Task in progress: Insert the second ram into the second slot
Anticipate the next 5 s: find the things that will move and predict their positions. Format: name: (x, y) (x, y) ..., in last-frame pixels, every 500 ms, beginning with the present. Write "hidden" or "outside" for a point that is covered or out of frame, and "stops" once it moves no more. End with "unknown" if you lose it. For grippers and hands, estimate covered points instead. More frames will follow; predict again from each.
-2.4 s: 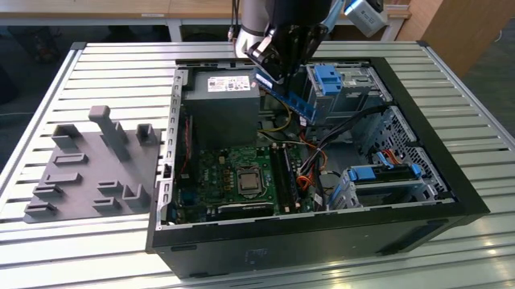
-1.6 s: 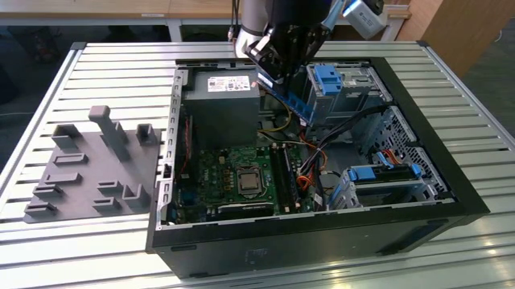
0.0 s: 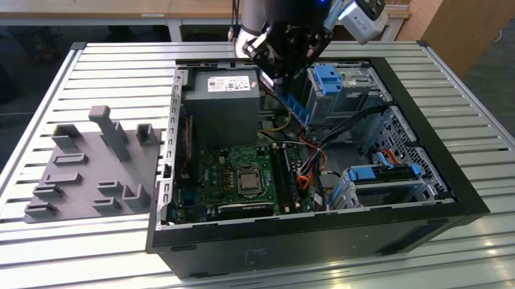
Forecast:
blue RAM stick: (284, 96) (284, 97) (284, 98) (285, 99) (285, 100) (285, 102) (285, 103) (285, 105) (285, 107) stops

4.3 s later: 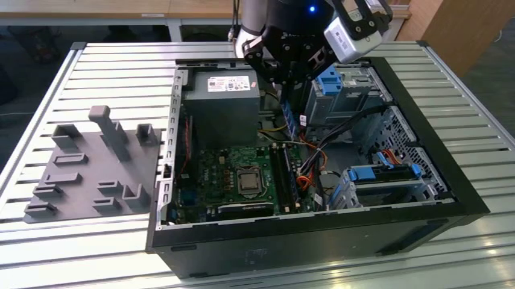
blue RAM stick: (286, 108) (286, 109) (286, 110) (286, 111) (286, 112) (286, 114) (286, 116) (286, 118) (286, 120) stops

